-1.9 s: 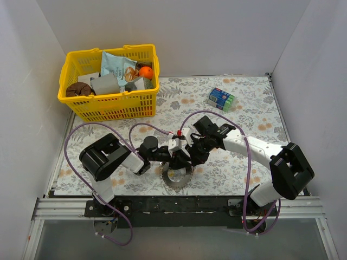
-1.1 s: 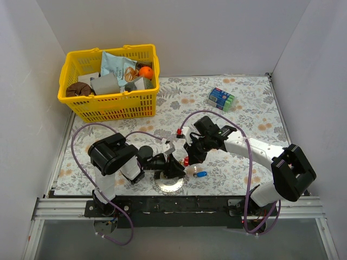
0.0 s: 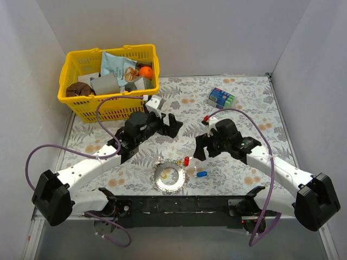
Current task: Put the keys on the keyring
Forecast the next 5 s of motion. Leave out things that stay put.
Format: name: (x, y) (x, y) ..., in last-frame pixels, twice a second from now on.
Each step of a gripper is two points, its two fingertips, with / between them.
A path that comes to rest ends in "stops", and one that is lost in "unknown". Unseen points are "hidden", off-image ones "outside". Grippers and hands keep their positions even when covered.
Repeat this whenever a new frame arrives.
metal disc keyring: (169, 177) (169, 177) (169, 177) (169, 177) (169, 177) (167, 177) (169, 171) (176, 170) stops
red-tagged key: (186, 161) (186, 161) (186, 161) hidden (186, 161) hidden (176, 153) (173, 150) (173, 150) hidden hidden
robot's left gripper: (166, 115)/(183, 123) (161, 157)/(170, 158) (165, 173)/(166, 173) (162, 154)/(172, 153) (152, 160)/(163, 158) (152, 165)/(162, 162) (154, 170)/(161, 167) (160, 175)/(172, 171) (152, 159)/(167, 154) (143, 160)/(154, 152) (146, 159)/(155, 152)
robot's right gripper: (194, 156)/(206, 150) (195, 169)/(206, 163) (186, 163)/(196, 157) (182, 163)/(190, 158) (185, 174)/(185, 174) (181, 178)/(181, 178) (181, 164)/(181, 164) (182, 157)/(182, 157) (176, 155)/(183, 150) (163, 160)/(171, 152) (162, 156)/(165, 152)

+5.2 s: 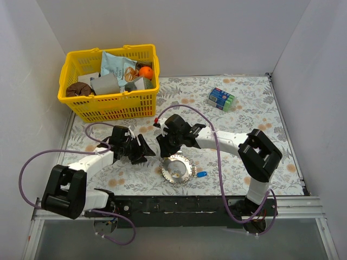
metal disc keyring: (177, 170) (177, 170) (177, 169) (175, 169) (175, 169) (175, 169) (175, 169) (175, 169) (175, 169) (174, 165) (174, 161)
robot's left gripper: (147, 160)/(155, 154) (149, 157)/(156, 153) (149, 157)/(156, 153) (149, 157)/(156, 152) (151, 159)/(157, 155) (153, 158)/(158, 155) (152, 159)/(158, 156) (152, 160)/(158, 156) (152, 159)/(158, 156) (151, 150)/(157, 148) (153, 141)/(160, 144)
robot's right gripper: (161, 156)/(165, 153) (160, 161)/(165, 158) (161, 161)/(162, 160) (159, 162)/(161, 160) (159, 159)/(163, 156) (160, 164)/(163, 162) (158, 162)/(162, 160) (158, 162)/(161, 160) (159, 162)/(159, 162) (159, 156)/(159, 156) (164, 146)/(164, 146)

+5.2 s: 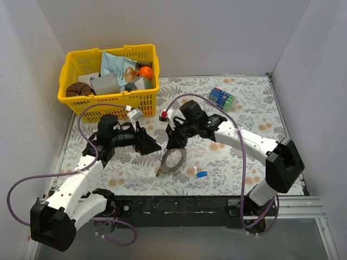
metal disc keyring: (173, 159) (168, 163) (172, 167) (172, 168) (172, 168) (170, 168) (172, 167) (170, 160) (167, 155) stops
robot's left gripper: (156, 141)/(161, 147) (166, 146)/(167, 152) (170, 149)/(171, 153) (169, 148)/(170, 154) (167, 151)/(168, 157) (167, 153)/(168, 157) (169, 155)/(169, 156) (167, 153)/(168, 154) (160, 145)/(161, 146) stops
robot's right gripper: (166, 148)/(166, 148) (166, 154)/(166, 154) (167, 155)/(167, 155) (168, 156)/(168, 156) (168, 156)/(168, 156) (168, 156)/(168, 156) (168, 154)/(168, 154) (178, 139)/(185, 125) (195, 160)/(205, 154) (194, 175)/(201, 172) (196, 175)/(196, 175)

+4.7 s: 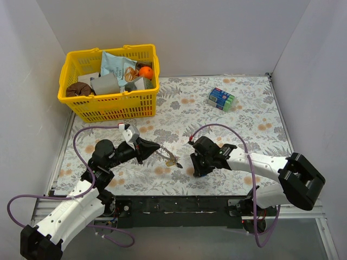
metal disc keyring: (166, 154) (167, 155) (166, 157) (167, 161) (170, 162) (173, 162) (175, 161) stops
blue-tagged key: (201, 173) (197, 175) (196, 161) (192, 150) (185, 151) (178, 154) (176, 154) stops
robot's left gripper: (159, 145)/(160, 146) (160, 145)/(160, 146) (160, 147)/(161, 148) (163, 152)/(163, 153) (165, 151)/(166, 152) (169, 150)/(169, 151) stops
robot's right gripper: (195, 175)/(198, 174) (196, 174)/(196, 174) (197, 155)/(197, 155) (192, 141)/(192, 141) (180, 147)/(180, 147) (176, 148)/(176, 148) (175, 148)/(175, 148) stops

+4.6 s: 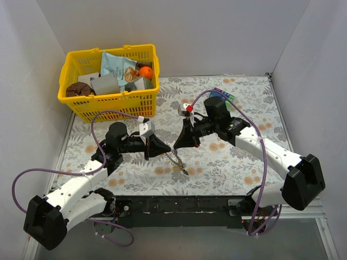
metal disc keyring: (176, 159) (175, 160) (175, 160) (177, 160) (177, 160) (176, 159) (175, 162) (179, 165) (180, 167) stops
robot's left gripper: (171, 149)/(171, 150) (170, 150)/(170, 151) (170, 149)/(170, 151) (171, 149)/(171, 150) (171, 148)/(171, 149) (171, 147)/(171, 151) (163, 137)/(169, 154) (170, 141)/(174, 155) (186, 158)/(186, 168) (191, 167)/(191, 172) (194, 168)/(194, 170)
robot's right gripper: (173, 146)/(173, 146) (173, 147)/(173, 147) (175, 151)/(174, 143) (176, 150)/(176, 137) (174, 149)/(173, 143) (173, 148)/(173, 148) (178, 151)/(178, 151) (190, 168)/(190, 168) (194, 171)/(194, 171) stops

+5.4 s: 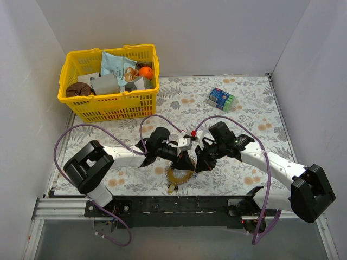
robot's left gripper: (195, 169)/(195, 170) (193, 170)/(193, 171) (191, 168)/(191, 169) (188, 173)/(189, 174) (188, 172)/(188, 173) (189, 170)/(189, 171) stops
robot's right gripper: (195, 171)/(195, 171) (189, 166)/(192, 159) (191, 164)/(194, 157) (193, 167)/(194, 164) (191, 171)/(192, 169) (190, 175)/(190, 174) (190, 176)/(190, 174) (191, 175)/(192, 167) (191, 176)/(190, 170) (191, 174)/(191, 170) (191, 171)/(191, 171)

